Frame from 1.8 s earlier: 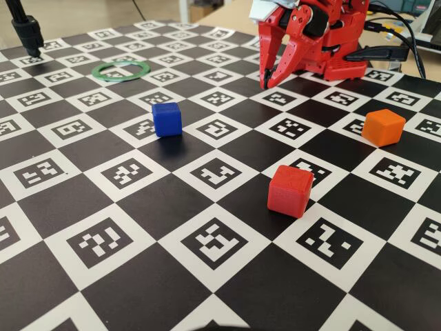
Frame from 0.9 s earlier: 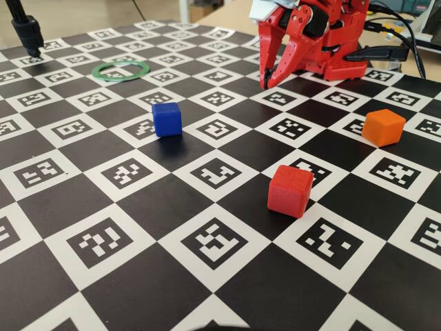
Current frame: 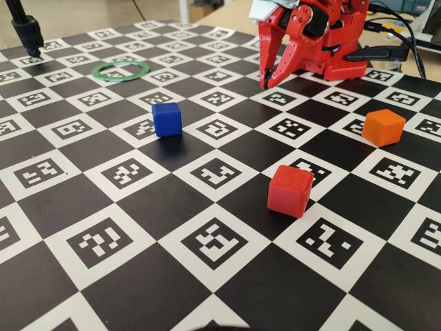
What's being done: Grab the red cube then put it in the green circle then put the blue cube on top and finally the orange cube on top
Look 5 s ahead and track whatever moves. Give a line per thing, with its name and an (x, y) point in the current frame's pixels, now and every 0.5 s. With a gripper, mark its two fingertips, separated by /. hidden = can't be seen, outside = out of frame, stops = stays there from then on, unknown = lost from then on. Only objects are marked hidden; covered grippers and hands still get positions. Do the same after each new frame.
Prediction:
red robot gripper: (269, 88)/(263, 88) (269, 88)/(263, 88) (269, 88)/(263, 88) (269, 88)/(263, 88) (269, 88)/(263, 88) (269, 88)/(263, 88) (269, 88)/(263, 88) (271, 59)/(266, 61) outside outside outside

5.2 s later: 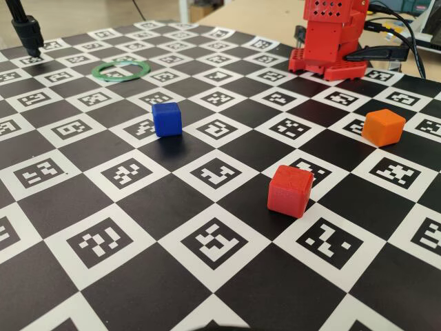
red cube: (290, 191) (290, 191) (290, 191) (290, 191) (290, 191) (290, 191) (290, 191) (290, 191) (290, 191) (290, 191) (290, 176)
red robot gripper: outside (269, 71)/(329, 64) (259, 121)/(321, 104) (252, 184)/(311, 153) (250, 208)/(307, 170) (251, 217)/(305, 177) (261, 230)/(302, 185) (274, 237)/(301, 187) (280, 231)/(298, 187) (284, 222)/(295, 188) (285, 205)/(295, 174)

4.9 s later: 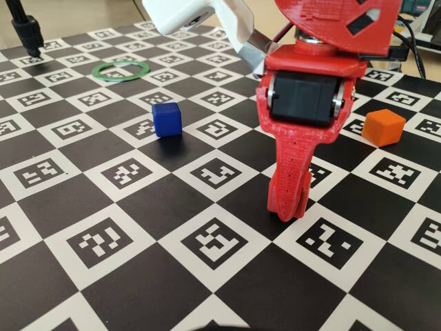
red cube: (289, 191) (293, 117) (223, 1) hidden (135, 0) (126, 7) (123, 28) (121, 41) (120, 57) stops
red robot gripper: (285, 221)/(294, 188) (288, 143)/(296, 116) (209, 13)/(235, 4) outside (121, 1)/(146, 0) (110, 16)/(137, 12) (110, 38)/(136, 33) (109, 52)/(134, 47) (107, 66)/(132, 62) stops

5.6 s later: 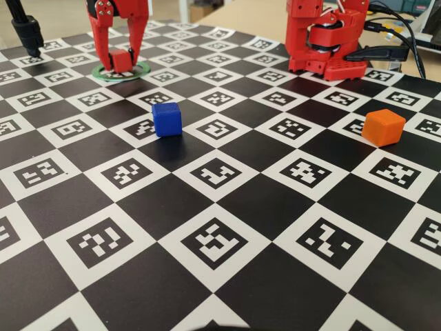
red robot gripper: (108, 70)/(134, 66) (107, 71)/(133, 67) (105, 71)/(130, 67) (100, 71)/(131, 67) (96, 70)/(133, 66) (92, 67)/(133, 63) (88, 60)/(130, 56) (94, 43)/(137, 39) (120, 14)/(164, 12) (138, 4)/(186, 3) (144, 9)/(198, 8)

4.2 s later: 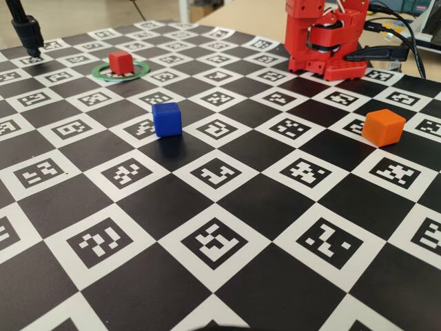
red robot gripper: (134, 1)/(179, 0) (140, 6)/(191, 5) (146, 11)/(203, 10) (148, 36)/(210, 32) (140, 87)/(203, 76) (127, 119)/(191, 105) (123, 128)/(188, 114) (121, 128)/(190, 118) (117, 127)/(190, 122) (112, 125)/(189, 126) (122, 128)/(186, 128)

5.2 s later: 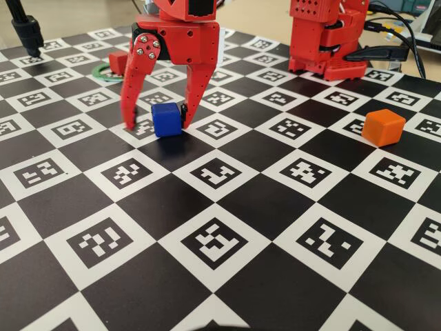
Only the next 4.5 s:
blue cube: (167, 119) (165, 120) (168, 99) (179, 49) (187, 12) hidden hidden (122, 2) (122, 12) (122, 25)
red robot gripper: (130, 130)/(185, 128) (141, 131)/(183, 129) (149, 111)/(187, 109) (158, 61)/(197, 58) (166, 26)/(204, 21) outside outside (107, 7)/(134, 3) (108, 20)/(135, 15) (109, 35)/(135, 30)

